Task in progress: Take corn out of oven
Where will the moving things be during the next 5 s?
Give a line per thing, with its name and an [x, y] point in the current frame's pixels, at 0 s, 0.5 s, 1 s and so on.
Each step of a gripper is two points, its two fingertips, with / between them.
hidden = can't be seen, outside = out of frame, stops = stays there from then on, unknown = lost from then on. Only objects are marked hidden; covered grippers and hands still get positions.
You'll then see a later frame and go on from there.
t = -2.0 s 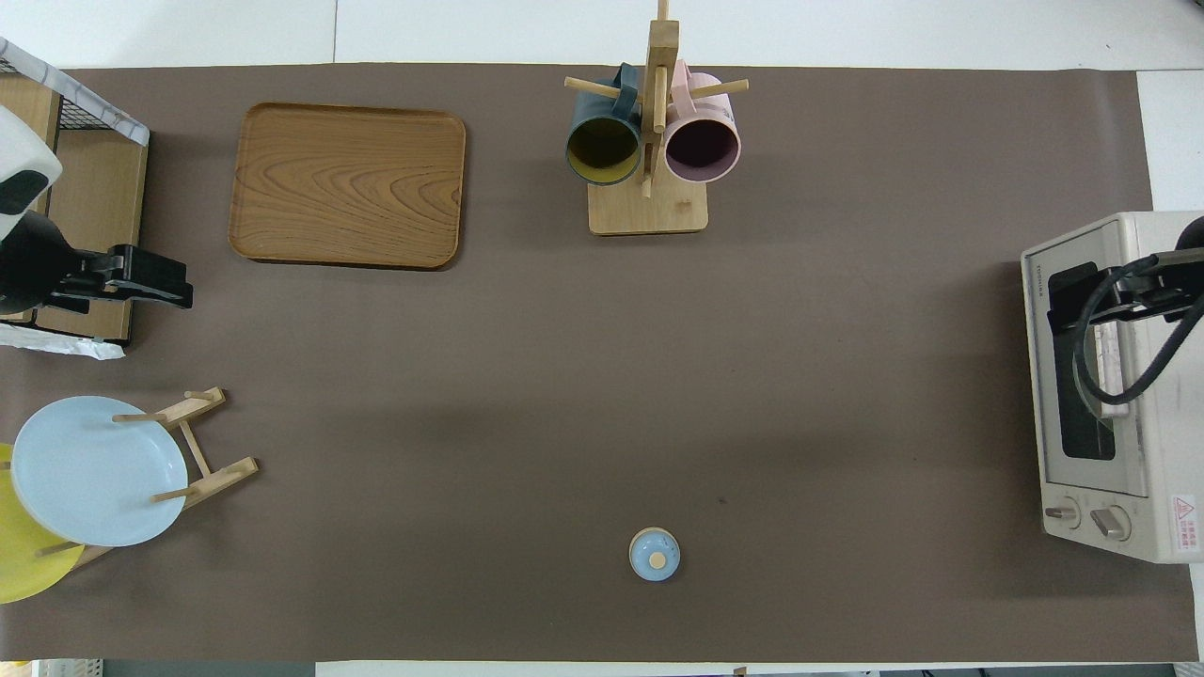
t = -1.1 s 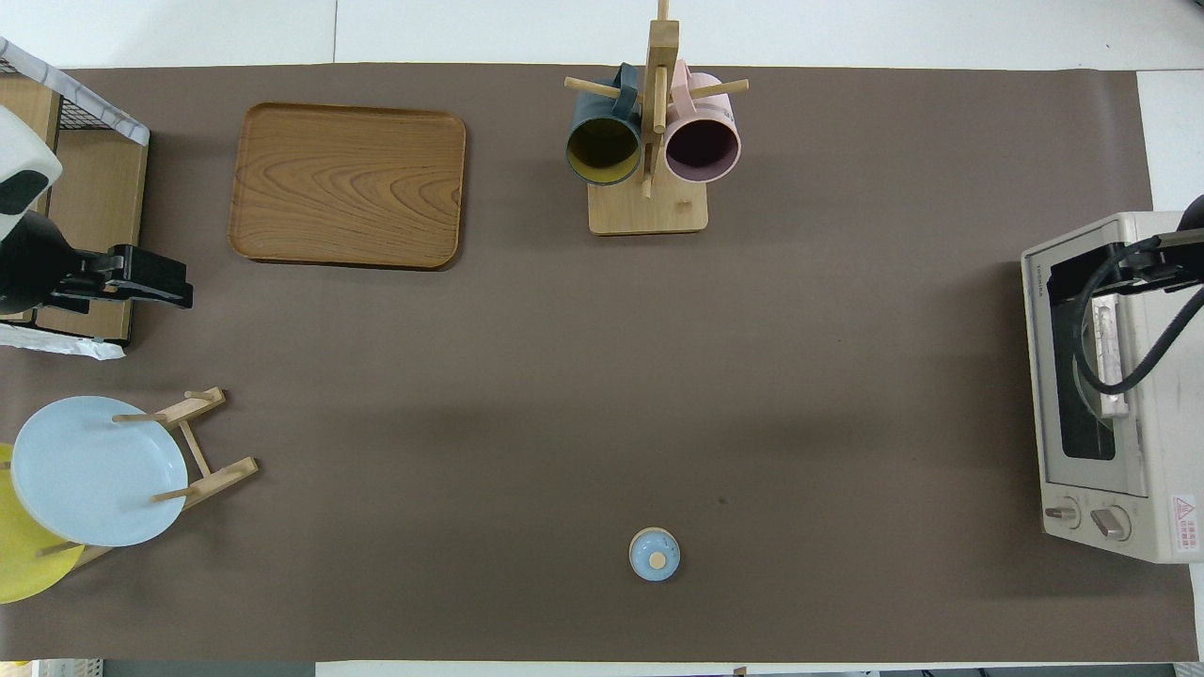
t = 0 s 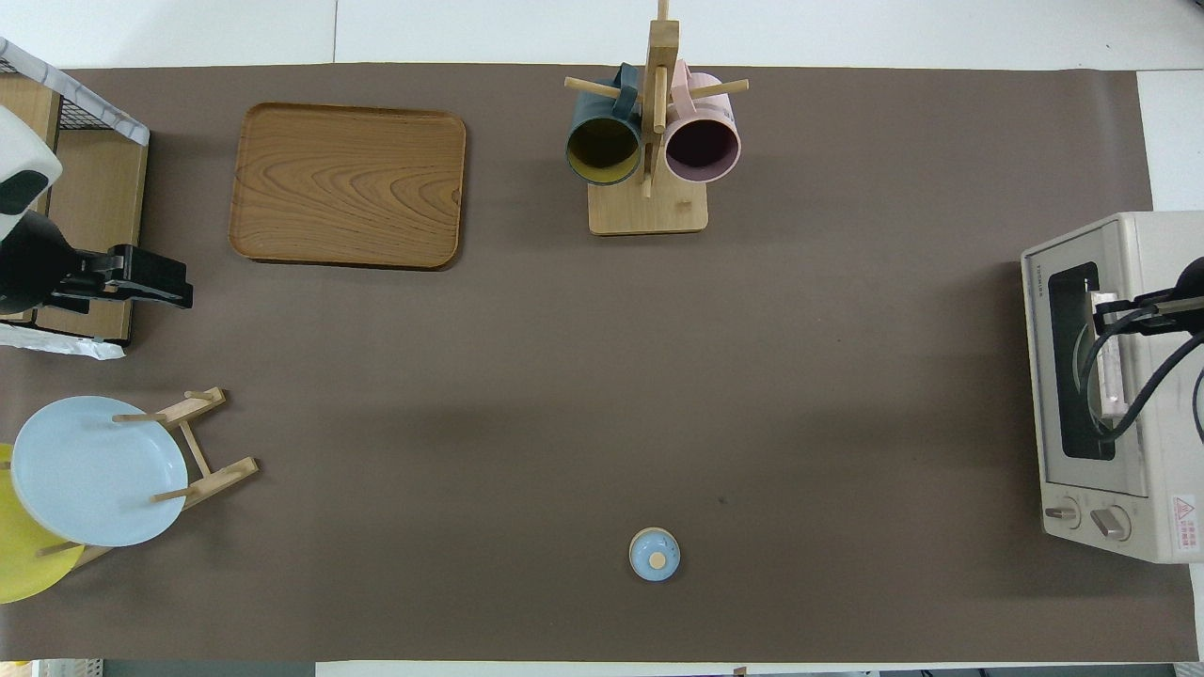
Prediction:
oven door with glass window: [1086, 359] [1086, 359] [1086, 359] [1073, 360] [1040, 361] [1000, 364] [982, 367] stops
robot's right gripper: [1108, 327]/[1107, 327] [1114, 327]/[1113, 327] [1111, 333]/[1110, 333] [1100, 335]/[1099, 335] [1012, 339]/[1011, 339] [936, 340]/[935, 340] [908, 345]/[907, 345] [886, 348]/[885, 348] [911, 329]/[884, 329] [980, 352]/[955, 351] [1010, 364]/[985, 363]

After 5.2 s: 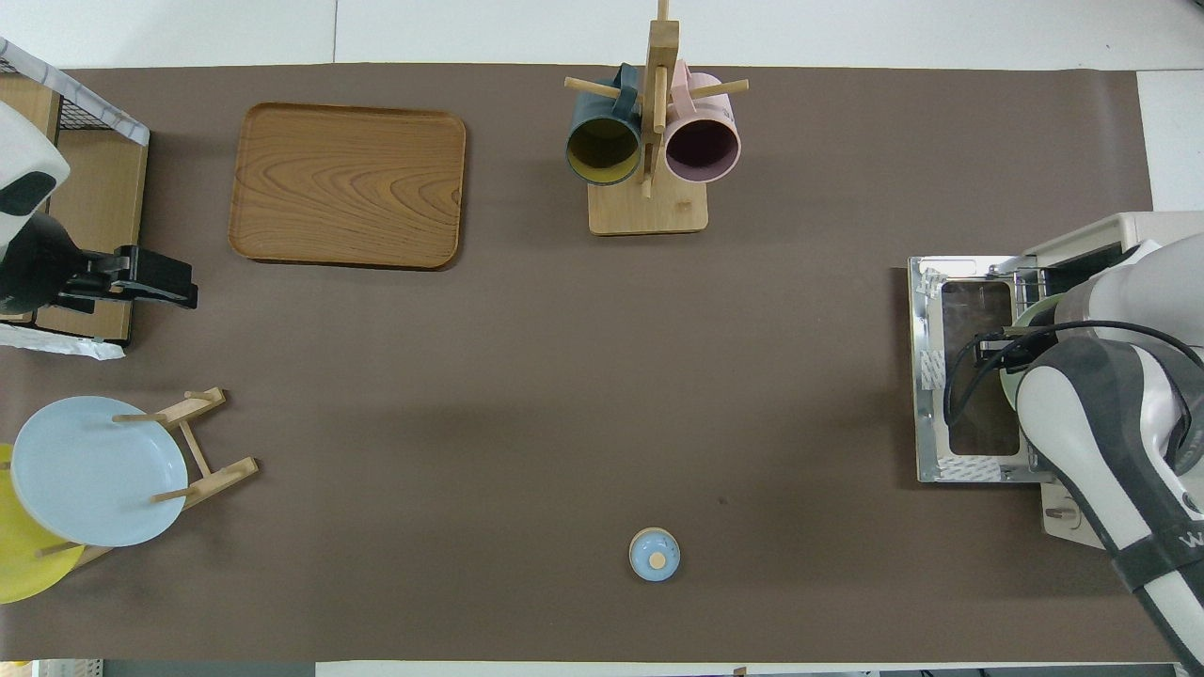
light green plate: [1070, 363] [1070, 363] [1071, 362] hidden hidden hidden [651, 361] stops
yellow corn cob: hidden [1076, 361] [1076, 360] hidden hidden hidden [679, 365] hidden [655, 363] stops
robot's left gripper: [185, 293]/[87, 300] [185, 293]/[87, 299] [188, 292]/[91, 298] [189, 286]/[92, 297] [190, 286]/[93, 297] [191, 287]/[96, 299] [193, 287]/[97, 298] [192, 286]/[96, 297] [288, 299]/[197, 300] [477, 328]/[397, 318] [619, 357]/[548, 344]
robot's right gripper: [1011, 365]/[982, 364] [1019, 367]/[987, 366] [1007, 373]/[1000, 373] [978, 358]/[975, 358] [836, 340]/[835, 340] [650, 354]/[649, 354] [593, 358]/[590, 358] [613, 326]/[587, 321] [814, 296]/[811, 295] [864, 371]/[863, 371] [899, 375]/[899, 375]

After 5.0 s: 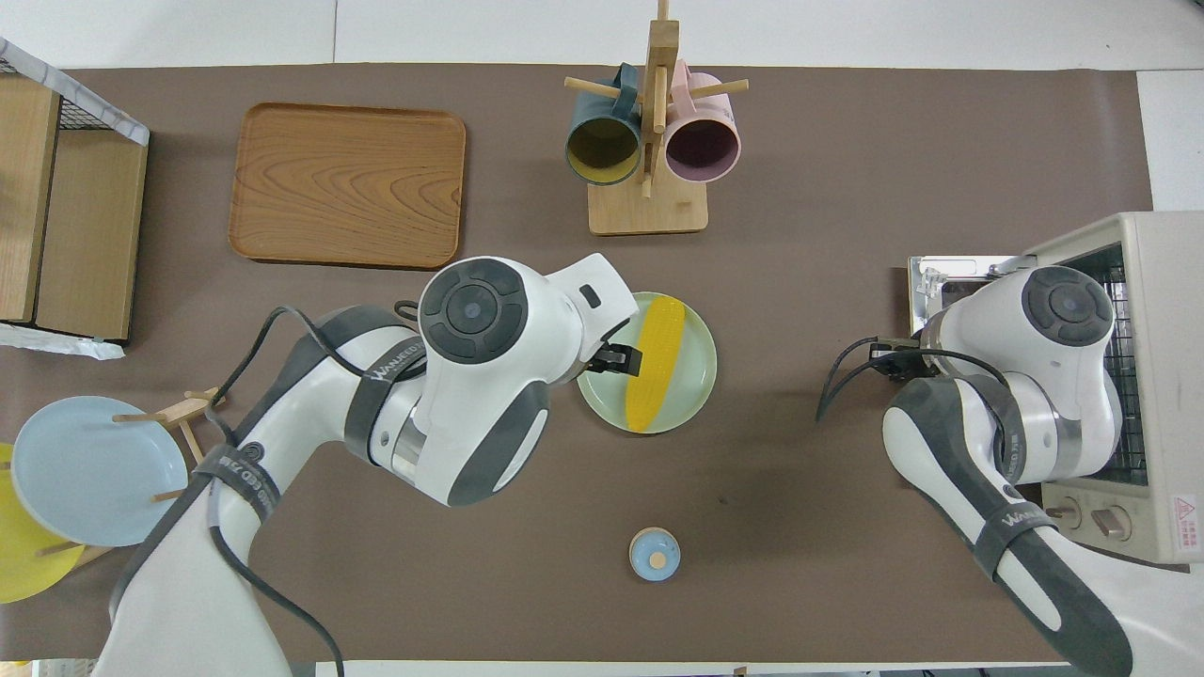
oven door with glass window: [975, 369] [992, 365] [1037, 362] [1086, 359] stops
yellow corn cob: [655, 363] [655, 363] [655, 363] [651, 359] [603, 326] [439, 239] [349, 195] [335, 181] stops
robot's left gripper: [618, 357]/[546, 344] [663, 335]/[597, 322] [679, 348]/[615, 333] [675, 356]/[622, 344] [627, 312]/[586, 308] [445, 221]/[403, 227] [357, 172]/[319, 177] [353, 168]/[317, 172] [350, 155]/[291, 162] [237, 166]/[158, 179] [117, 282]/[10, 293]
robot's right gripper: [899, 375]/[898, 375] [918, 371]/[917, 371] [1068, 352]/[1067, 352] [1119, 341]/[1118, 341] [1144, 319]/[1128, 319] [1140, 314]/[1065, 320] [1159, 309]/[1042, 320] [1158, 306]/[1042, 318] [1165, 305]/[1049, 314] [1163, 294]/[1054, 297] [1173, 291]/[1064, 292]

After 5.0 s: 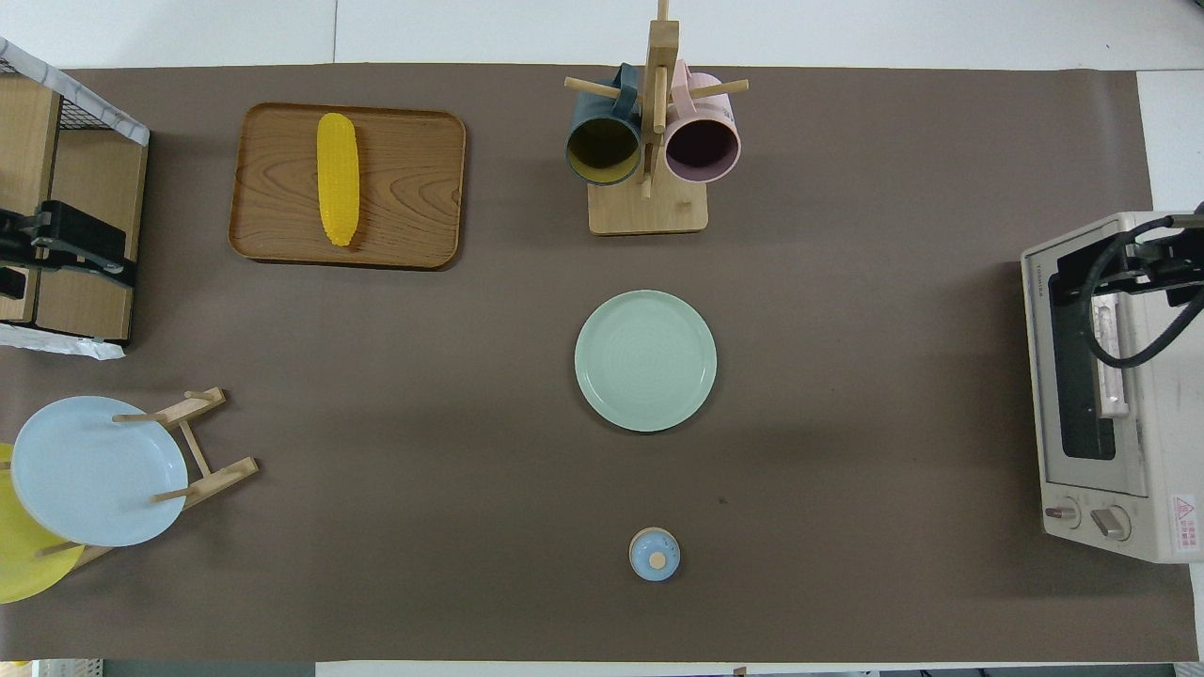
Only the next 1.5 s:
robot's left gripper: [118, 279]/[12, 291] [89, 305]/outside [111, 329]/[2, 340] [122, 325]/[15, 336]

